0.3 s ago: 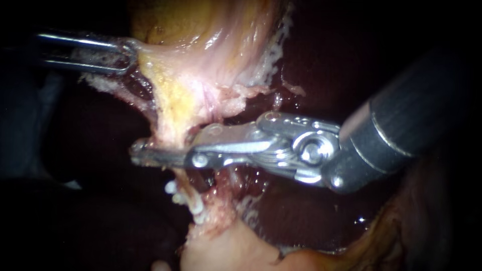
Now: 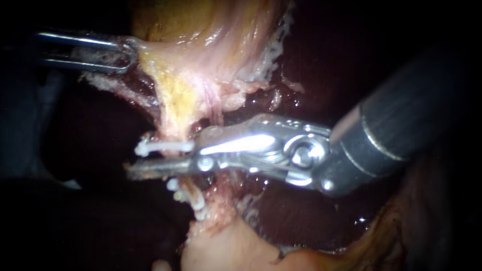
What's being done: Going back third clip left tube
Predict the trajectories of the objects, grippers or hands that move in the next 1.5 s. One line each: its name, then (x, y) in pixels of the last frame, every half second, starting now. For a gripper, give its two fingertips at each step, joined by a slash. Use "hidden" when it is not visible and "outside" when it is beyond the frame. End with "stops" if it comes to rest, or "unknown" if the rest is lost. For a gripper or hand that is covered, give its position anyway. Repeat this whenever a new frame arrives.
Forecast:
white surgical clip: (164, 147) (170, 135) stops
right gripper: (142, 139)/(127, 172) (155, 128)/(144, 163) (212, 133)/(208, 181) (268, 127)/(268, 176)

